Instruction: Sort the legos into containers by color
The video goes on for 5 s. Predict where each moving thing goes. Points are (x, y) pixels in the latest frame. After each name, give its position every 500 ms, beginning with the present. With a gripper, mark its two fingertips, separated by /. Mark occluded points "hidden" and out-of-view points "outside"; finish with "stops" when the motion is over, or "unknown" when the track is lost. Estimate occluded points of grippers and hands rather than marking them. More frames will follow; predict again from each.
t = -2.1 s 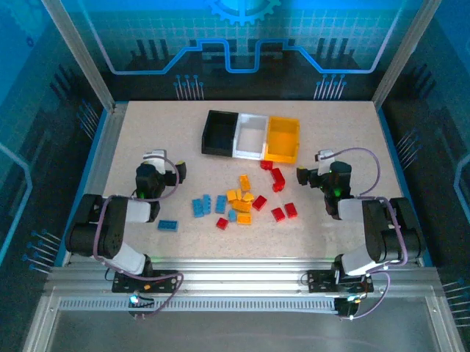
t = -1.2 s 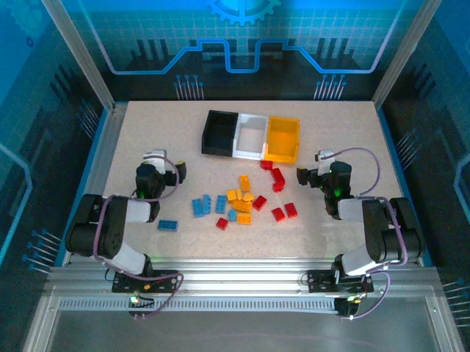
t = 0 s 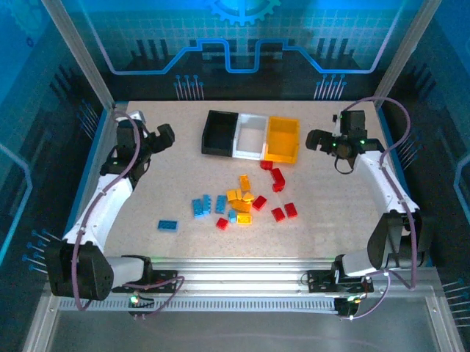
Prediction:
long red lego brick: (278, 177) (278, 177) (278, 177) (278, 177) (278, 177) (279, 177) (279, 177) (281, 170) (282, 163) (281, 155) (279, 147)
robot's left gripper: (141, 140)/(166, 130) (150, 157)/(173, 144) (171, 167)/(191, 154) (180, 174)/(200, 161) (185, 176)/(204, 163) (186, 175)/(205, 161) (187, 176)/(206, 163) (186, 178)/(206, 165) (184, 177)/(203, 163) (183, 177)/(203, 164) (181, 180)/(200, 166)
robot's right gripper: (312, 140)/(337, 147) (299, 150)/(324, 158) (287, 161)/(309, 168) (291, 148)/(307, 155) (289, 149)/(305, 154) (274, 173)/(290, 174) (271, 177)/(286, 175) (275, 177)/(284, 175) (277, 168)/(284, 167) (288, 137)/(294, 139) (277, 137)/(283, 140)

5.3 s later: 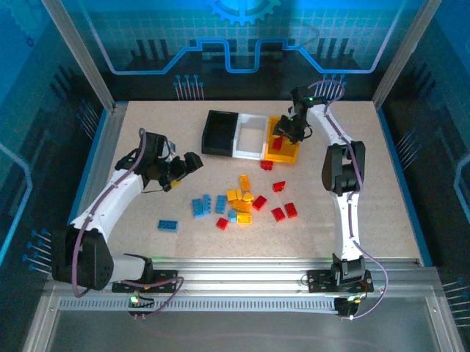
red lego brick: (291, 210) (291, 210) (291, 210) (291, 210) (291, 210) (292, 210) (292, 204) (293, 189) (293, 175) (287, 162) (282, 149)
robot's left gripper: (181, 180)/(200, 166) (183, 180)/(202, 165) (189, 182)/(206, 168) (207, 189)/(227, 178) (205, 196)/(224, 185) (203, 196)/(223, 185) (201, 197)/(221, 186) (201, 197)/(221, 186) (202, 194)/(222, 183) (201, 193)/(221, 183) (174, 207)/(195, 189)
robot's right gripper: (275, 137)/(283, 141) (274, 133)/(286, 139) (282, 142)/(299, 147) (288, 194)/(306, 198) (286, 207)/(303, 210) (285, 211)/(299, 213) (290, 208)/(301, 209) (294, 209)/(302, 210) (289, 172)/(296, 174) (276, 134)/(283, 137) (277, 142)/(284, 144)

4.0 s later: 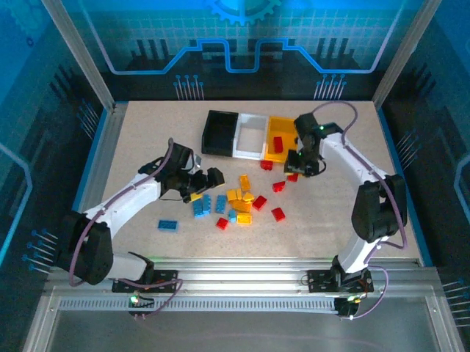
red lego brick: (293, 175) (287, 162) (282, 149) (278, 142) hidden hidden hidden (278, 140) (278, 140) hidden hidden
blue lego brick: (167, 225) (167, 225) (167, 225) (167, 225) (167, 225) (167, 225) (168, 202) (181, 150) (218, 122) (222, 136) (221, 135)
robot's left gripper: (202, 195)/(222, 184) (201, 193)/(221, 183) (175, 207)/(195, 189) (172, 227)/(179, 200) (171, 244)/(172, 219) (170, 237)/(172, 216) (170, 236)/(172, 227) (180, 156)/(185, 149) (216, 123)/(222, 120) (219, 133)/(230, 128) (207, 136)/(223, 129)
robot's right gripper: (289, 174)/(296, 175) (276, 134)/(283, 137) (277, 142)/(284, 144) (274, 137)/(287, 141) (256, 151)/(270, 152) (255, 151)/(269, 153) (255, 154)/(270, 156) (266, 163)/(281, 165) (267, 170)/(282, 173) (254, 175)/(269, 176) (237, 180)/(251, 178)

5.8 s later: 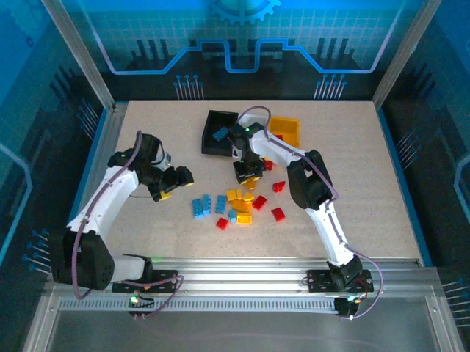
yellow lego brick: (250, 182) (252, 150) (256, 136) (253, 137) stops
blue lego brick: (206, 204) (206, 204) (206, 204) (206, 204) (206, 204) (206, 204) (206, 204) (205, 186) (206, 156) (215, 132) (219, 137)
robot's left gripper: (172, 194)/(191, 183) (175, 204)/(193, 192) (177, 211)/(197, 197) (182, 213)/(202, 202) (191, 201)/(206, 197) (200, 198)/(212, 196) (203, 199)/(214, 199) (206, 198)/(211, 198) (200, 139)/(205, 137) (211, 128)/(216, 126) (211, 129)/(223, 121)
robot's right gripper: (244, 183)/(252, 181) (243, 152)/(249, 152) (254, 129)/(261, 132) (249, 129)/(261, 133) (251, 161)/(265, 161) (263, 178)/(277, 179) (265, 180)/(279, 182) (266, 182)/(280, 183) (269, 179)/(283, 180) (270, 181)/(286, 183) (271, 183)/(289, 186)

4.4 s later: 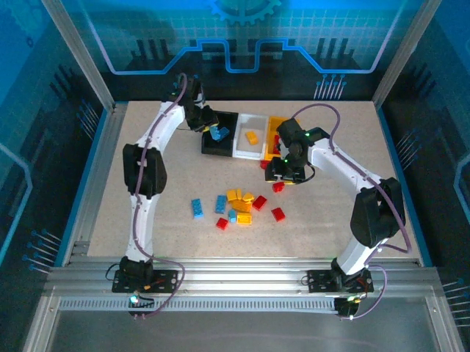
blue lego brick: (214, 131) (218, 136) (222, 142) stops
red lego brick: (278, 186) (278, 186) (278, 186) (278, 186) (279, 185) (286, 145) hidden hidden hidden hidden (281, 140)
blue lego brick: (198, 208) (198, 208) (198, 208) (198, 208) (198, 208) (198, 208) (198, 208) (198, 208) (198, 208) (194, 209) (195, 199)
robot's left gripper: (210, 127)/(215, 124) (212, 128)/(222, 122) (206, 132)/(219, 124) (196, 149)/(210, 141) (192, 158)/(206, 150) (188, 177)/(203, 168) (182, 203)/(199, 194) (185, 211)/(202, 203) (188, 212)/(205, 207) (188, 214)/(199, 211) (192, 204)/(199, 203)
robot's right gripper: (270, 180)/(284, 182) (273, 183)/(291, 186) (269, 183)/(287, 186) (271, 185)/(285, 187) (274, 183)/(284, 184) (282, 143)/(291, 146) (276, 129)/(285, 133) (275, 134)/(288, 140) (273, 150)/(289, 154) (273, 198)/(290, 196) (272, 214)/(288, 209)

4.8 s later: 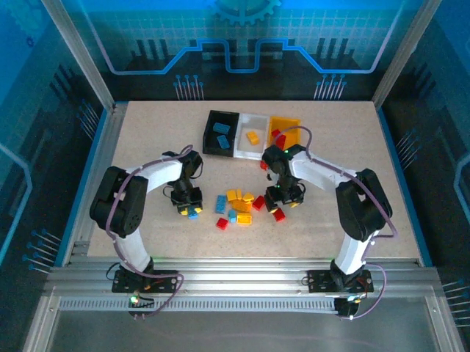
blue lego brick: (192, 210) (200, 182) (209, 154) (219, 133) (230, 130) stops
red lego brick: (278, 214) (278, 215) (278, 215) (278, 216) (266, 184) (275, 144) (280, 139) (286, 152) (286, 152) hidden hidden
robot's left gripper: (189, 213)/(197, 211) (193, 178)/(200, 175) (203, 148)/(209, 145) (215, 135)/(224, 129) (207, 137)/(226, 125) (181, 177)/(204, 168) (192, 208)/(213, 204) (211, 216)/(228, 221) (217, 218)/(229, 222) (217, 218)/(228, 223) (218, 218)/(224, 221)
robot's right gripper: (274, 210)/(290, 206) (272, 216)/(286, 212) (276, 215)/(284, 213) (273, 217)/(281, 215) (262, 185)/(270, 184) (270, 141)/(278, 143) (277, 137)/(287, 141) (280, 144)/(294, 149) (282, 176)/(297, 180) (262, 190)/(281, 196) (257, 191)/(275, 198)

